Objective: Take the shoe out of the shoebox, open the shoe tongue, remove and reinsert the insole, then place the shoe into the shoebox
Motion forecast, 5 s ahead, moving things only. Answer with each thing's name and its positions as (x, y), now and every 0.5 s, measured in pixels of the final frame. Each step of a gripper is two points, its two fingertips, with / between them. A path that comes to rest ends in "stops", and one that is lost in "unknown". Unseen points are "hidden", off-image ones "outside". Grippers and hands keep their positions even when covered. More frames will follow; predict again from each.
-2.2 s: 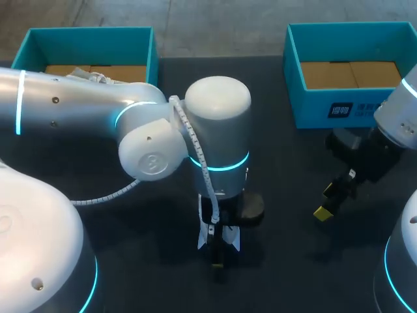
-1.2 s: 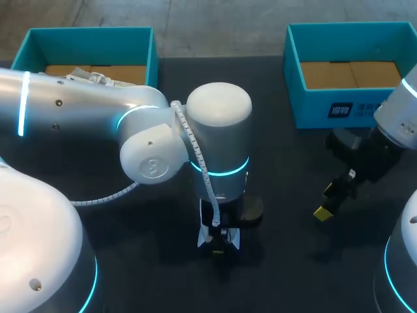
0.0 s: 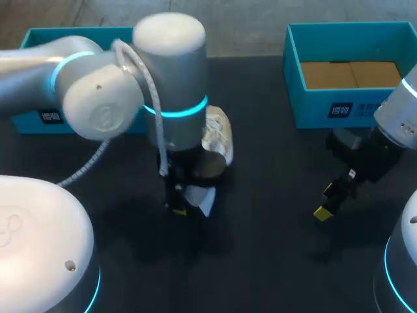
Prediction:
beige and white sneaker: (206, 162) (166, 114) (115, 62) (96, 45) (87, 33) (73, 22) (59, 13) (53, 8) (48, 5) (43, 4) (46, 6)
robot's left gripper: (183, 205)/(180, 211) (143, 154)/(141, 160) (92, 100)/(90, 105) (72, 71)/(70, 75) (69, 65)/(67, 69) (57, 53)/(55, 57) (42, 40)/(40, 44) (33, 33)/(30, 36) (20, 25)/(16, 28) outside outside

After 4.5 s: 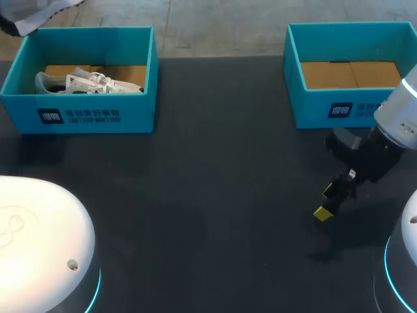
beige and white sneaker: (43, 4) (46, 6) (52, 10) (57, 17) (64, 22) (73, 27) (80, 34) (85, 41) (89, 48) (92, 54) (93, 61)
robot's left gripper: outside outside outside outside (12, 25)/(6, 25) (24, 32)/(18, 31) (33, 36)/(27, 35) (38, 46)/(32, 45) (44, 51)/(38, 51) (47, 56)/(41, 56) (49, 62)/(44, 62)

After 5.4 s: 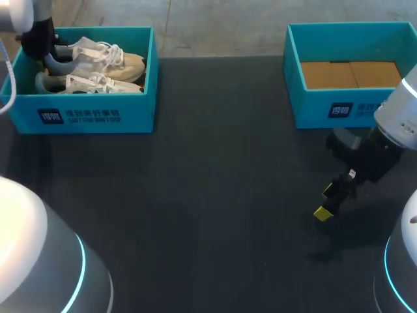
robot's left gripper: (50, 66)/(45, 65) (53, 64)/(44, 64) (56, 63)/(42, 62) (63, 57)/(35, 57) (57, 38)/(28, 40) (54, 28)/(24, 31) (43, 33)/(12, 37) (39, 50)/(7, 53) (38, 69)/(6, 70) (42, 77)/(11, 76) (47, 83)/(16, 81)

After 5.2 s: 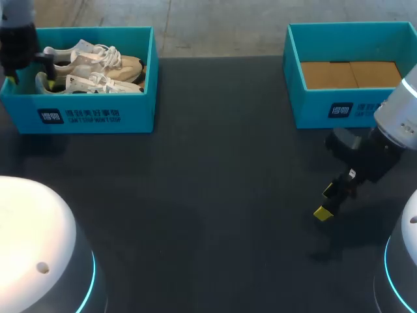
white sneaker with black N logo: (89, 92) (89, 92) (89, 92) (89, 92) (89, 92) (91, 91) (90, 89) (87, 83) (79, 76) (70, 64) (65, 50)
robot's left gripper: (50, 87)/(19, 84) (54, 88)/(23, 85) (56, 91)/(27, 90) (59, 95)/(31, 94) (57, 99)/(36, 98) (48, 99)/(42, 99) (47, 96)/(41, 96) (41, 89)/(35, 89) (32, 84)/(26, 84) (22, 70)/(16, 70) (13, 54)/(6, 54)

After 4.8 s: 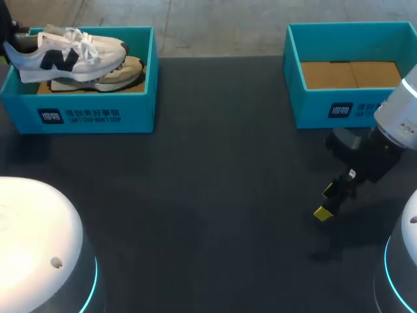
white sneaker with black N logo: (66, 55) (63, 40) (66, 41) (88, 68) (119, 108) (142, 135) (154, 149) (165, 166) (181, 186) (196, 201) (210, 216)
robot's left gripper: (15, 61)/(9, 61) (8, 45)/(1, 45) (6, 48)/outside (26, 76)/(17, 76) (55, 115)/(46, 115) (79, 142)/(70, 141) (84, 148)/(75, 148) (89, 162)/(80, 162) (111, 191)/(102, 191) (127, 212)/(119, 212) (146, 219)/(138, 219)

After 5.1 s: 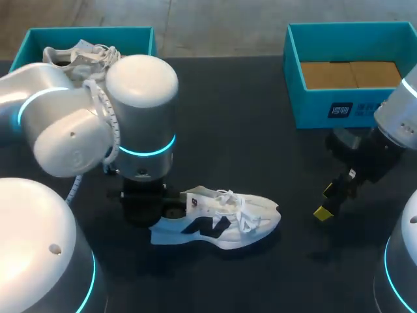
white sneaker with black N logo: (212, 218) (221, 222) (222, 227) stops
robot's left gripper: (148, 219)/(140, 220) (160, 222)/(153, 222) (159, 226)/(151, 225) (160, 227)/(153, 227) (175, 226)/(146, 226) (181, 216)/(143, 217) (176, 206)/(137, 212) (165, 197)/(126, 214) (155, 185)/(123, 212) (151, 185)/(118, 212) (133, 183)/(110, 215)

